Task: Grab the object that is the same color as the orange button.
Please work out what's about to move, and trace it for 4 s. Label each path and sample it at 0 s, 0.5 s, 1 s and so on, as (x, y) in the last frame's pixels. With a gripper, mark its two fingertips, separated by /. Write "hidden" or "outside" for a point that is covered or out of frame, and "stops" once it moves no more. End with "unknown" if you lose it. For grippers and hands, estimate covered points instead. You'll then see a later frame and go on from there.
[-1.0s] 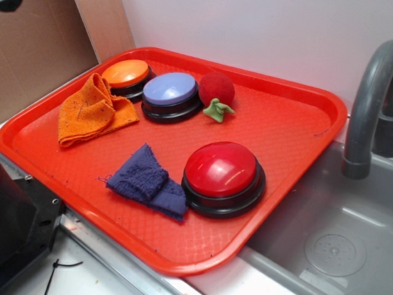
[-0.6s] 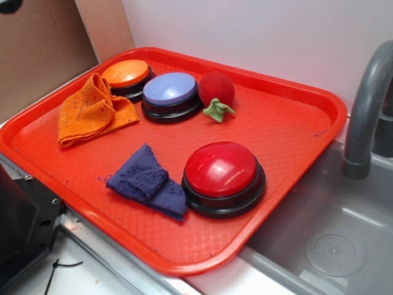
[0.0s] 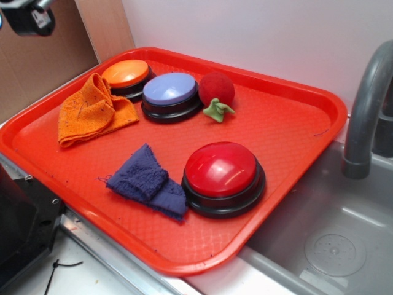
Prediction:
orange cloth: (94, 114) (94, 114) (94, 114) (94, 114) (96, 114) (98, 114) (99, 114) (100, 112) (90, 79)
robot's right gripper: outside/(41, 29) (19, 58)/(67, 50) (44, 98)/(89, 85) (58, 126)/(100, 112) (60, 130)/(97, 118) (68, 126)/(89, 119) (75, 123)/(88, 120) (81, 96)/(93, 95) (76, 53)/(86, 52)

